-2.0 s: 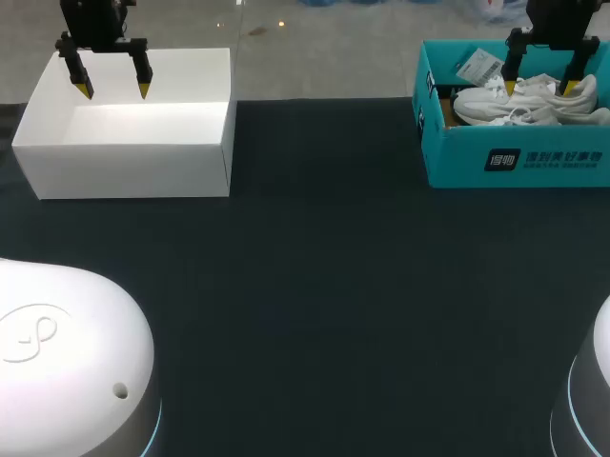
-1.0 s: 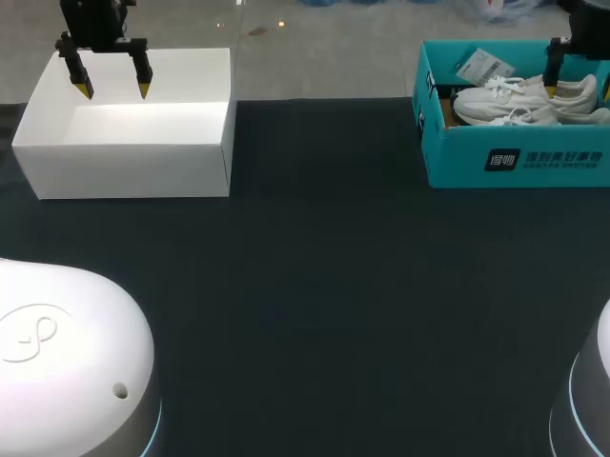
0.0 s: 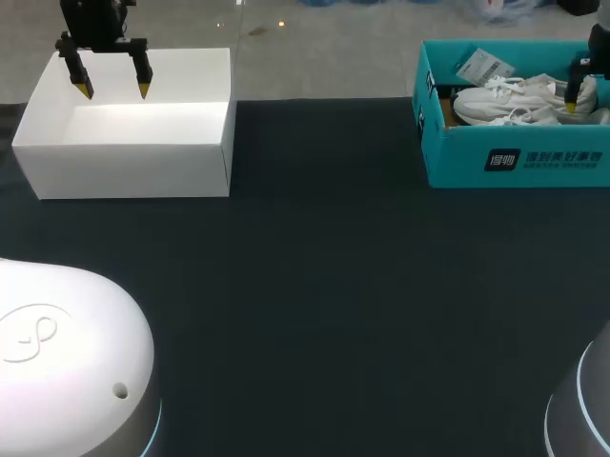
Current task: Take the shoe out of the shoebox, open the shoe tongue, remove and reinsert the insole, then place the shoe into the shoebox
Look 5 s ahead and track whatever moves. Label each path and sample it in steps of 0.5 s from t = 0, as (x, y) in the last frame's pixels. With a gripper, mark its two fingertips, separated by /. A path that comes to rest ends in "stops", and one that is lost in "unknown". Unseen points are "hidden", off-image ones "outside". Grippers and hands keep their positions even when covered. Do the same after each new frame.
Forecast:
white sneaker: (539, 130) (539, 130) (540, 129) (541, 123) (548, 95) (557, 53) (556, 46) (556, 46) (542, 62) (515, 110) (475, 183)
robot's right gripper: (573, 113)/outside (573, 132)/outside (590, 141)/(607, 140) (601, 137)/(607, 136) outside outside outside outside outside outside (571, 180)/(579, 180)

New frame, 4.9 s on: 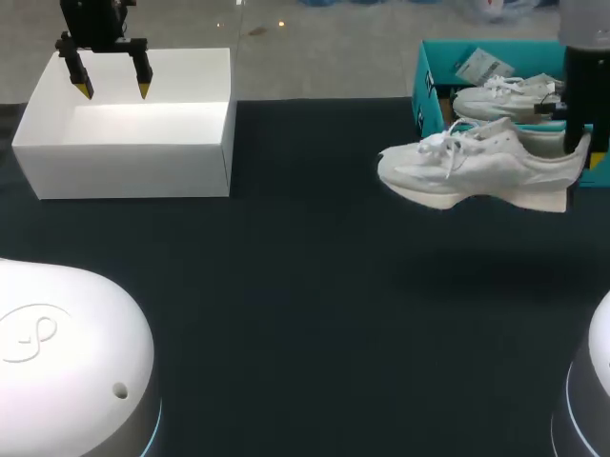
white sneaker: (484, 171) (438, 228) (400, 266) (390, 271) (373, 285) (351, 313) (337, 329) stops
robot's right gripper: (579, 166)/(587, 166) (536, 226)/(544, 226) (497, 262)/(506, 262) (495, 262)/(503, 261) (469, 284)/(477, 284) (444, 312)/(451, 312) (409, 316)/(433, 317) (396, 313)/(451, 302) (432, 329)/(473, 301) (460, 331)/(473, 294) (475, 333)/(462, 288)

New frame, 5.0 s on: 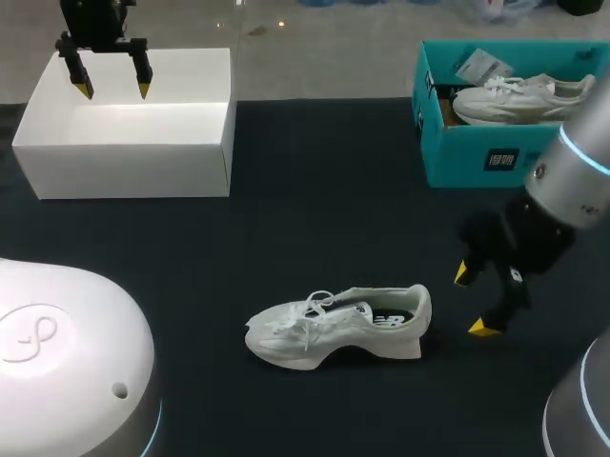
robot's left gripper: (94, 97)/(142, 96) (94, 97)/(142, 96) (94, 97)/(142, 96) (94, 97)/(142, 96) (94, 97)/(142, 96) (94, 97)/(142, 96) (94, 97)/(142, 96) (94, 97)/(142, 96) (94, 97)/(142, 96) (98, 99)/(147, 98) (135, 122)/(186, 119)
robot's right gripper: (475, 333)/(462, 288) (456, 318)/(441, 270) (444, 335)/(435, 291) (423, 342)/(417, 299) (410, 348)/(403, 305) (403, 351)/(396, 308) (393, 350)/(391, 309) stops

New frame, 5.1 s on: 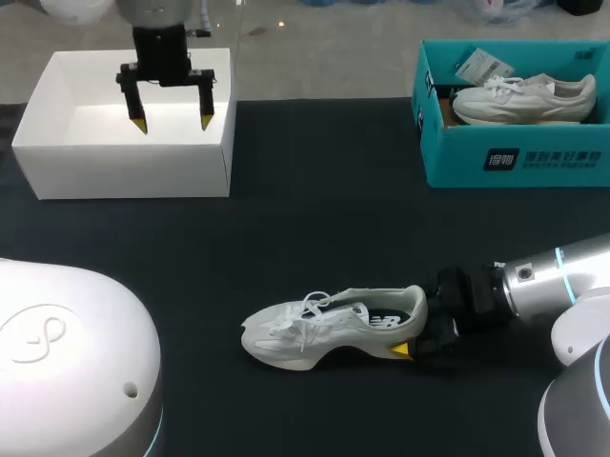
robot's left gripper: (146, 128)/(198, 125) (185, 161)/(238, 153) (194, 169)/(246, 164) (205, 177)/(258, 173) (258, 222)/(312, 224) (298, 255)/(351, 261) (331, 270)/(381, 285) (338, 283)/(386, 304) (329, 296)/(376, 315) (307, 301)/(357, 309) (308, 298)/(349, 300)

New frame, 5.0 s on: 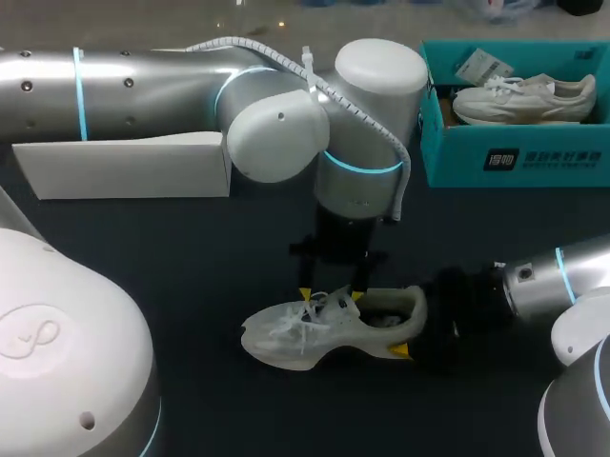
robot's left gripper: (308, 298)/(349, 300) (328, 296)/(330, 295) (295, 294)/(297, 294) (254, 322)/(256, 321) (253, 338)/(272, 333) (248, 311)/(299, 298) (236, 271)/(288, 272) (251, 254)/(292, 276) (308, 251)/(318, 267) (322, 262)/(322, 262) (351, 274)/(351, 275)

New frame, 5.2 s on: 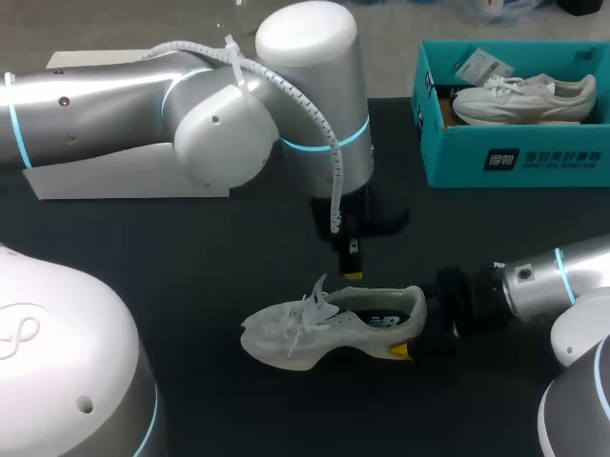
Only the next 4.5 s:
robot's left gripper: (354, 276)/(354, 277) (362, 287)/(362, 288) (379, 313)/(379, 314) (377, 331)/(377, 332) (367, 343)/(367, 345) (362, 335)/(362, 349) (363, 333)/(363, 346) (358, 329)/(358, 337) (357, 335)/(357, 345) (353, 331)/(354, 337)

